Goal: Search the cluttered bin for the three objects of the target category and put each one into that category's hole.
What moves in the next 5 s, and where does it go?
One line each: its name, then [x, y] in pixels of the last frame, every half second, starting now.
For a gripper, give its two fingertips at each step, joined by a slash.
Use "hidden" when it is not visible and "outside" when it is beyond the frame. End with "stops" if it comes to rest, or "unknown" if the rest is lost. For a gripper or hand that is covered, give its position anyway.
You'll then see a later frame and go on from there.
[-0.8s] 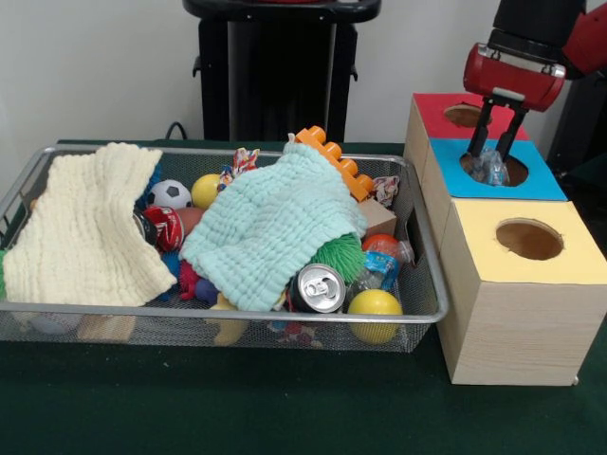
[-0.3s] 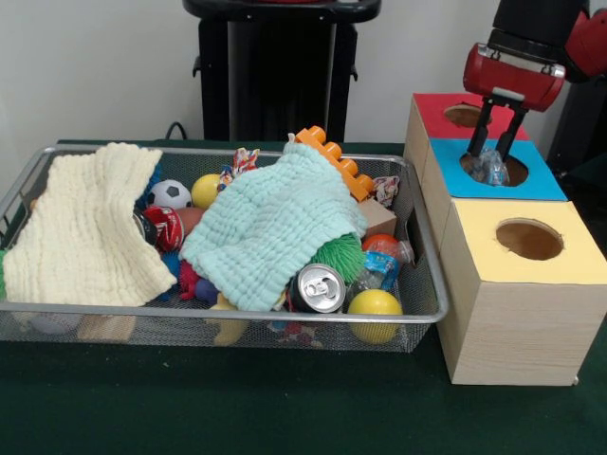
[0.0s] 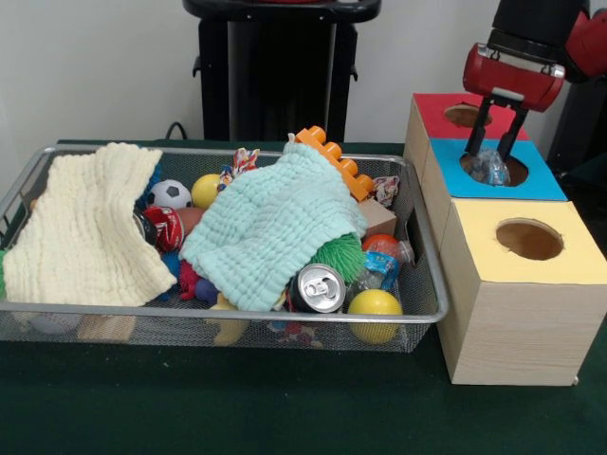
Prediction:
gripper: [486, 157]/[475, 154] [494, 160]/[461, 151] [488, 159]/[455, 149] [494, 144]/[459, 135] [473, 135]/[437, 126] [439, 142]/[405, 133] [437, 147]/[404, 140] [433, 141]/[400, 133] [391, 123]/[356, 114] [386, 119]/[350, 110] [391, 126]/[356, 118]

